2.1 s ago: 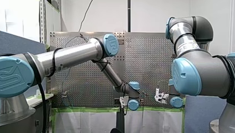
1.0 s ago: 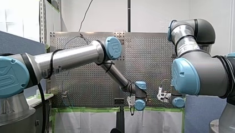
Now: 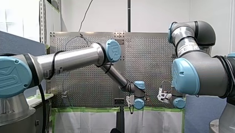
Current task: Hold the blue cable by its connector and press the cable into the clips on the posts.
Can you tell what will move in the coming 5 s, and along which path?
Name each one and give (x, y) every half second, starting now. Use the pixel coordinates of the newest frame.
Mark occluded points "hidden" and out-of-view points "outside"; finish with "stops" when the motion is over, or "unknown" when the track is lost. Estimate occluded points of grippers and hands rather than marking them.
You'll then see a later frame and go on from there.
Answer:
robot's left gripper: (143, 94) (139, 95) (140, 96) (139, 93) (137, 93) (135, 91) (134, 89) (133, 91) (135, 93) (142, 95) (145, 97)

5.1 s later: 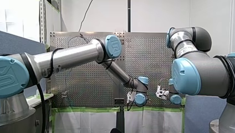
robot's left gripper: (145, 97) (144, 97) (143, 97) (143, 97) (148, 95) (151, 91) (143, 84) (133, 80) (126, 76) (122, 72) (119, 68)

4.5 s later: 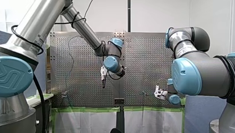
robot's left gripper: (122, 72) (119, 68) (115, 63) (112, 66) (111, 76) (111, 80) (112, 77) stops
robot's right gripper: (161, 92) (161, 92) (161, 93) (161, 93) (162, 91) (164, 86) (163, 77) (163, 75) stops

